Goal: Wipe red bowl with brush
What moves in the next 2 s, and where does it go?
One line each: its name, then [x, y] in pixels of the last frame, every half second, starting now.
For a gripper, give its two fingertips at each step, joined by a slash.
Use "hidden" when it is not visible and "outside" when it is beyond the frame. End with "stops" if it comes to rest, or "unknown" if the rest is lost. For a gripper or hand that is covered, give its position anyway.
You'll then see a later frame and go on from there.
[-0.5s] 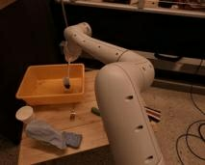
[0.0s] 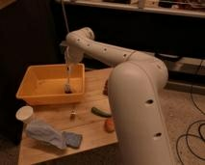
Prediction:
dish brush: [68, 80] [78, 80] [74, 77] [69, 82] [66, 88]
robot's right gripper: [68, 65]/[70, 65] [78, 66]/[79, 66] [73, 61]/[74, 61] [65, 66]/[66, 66] [70, 73]/[71, 73]

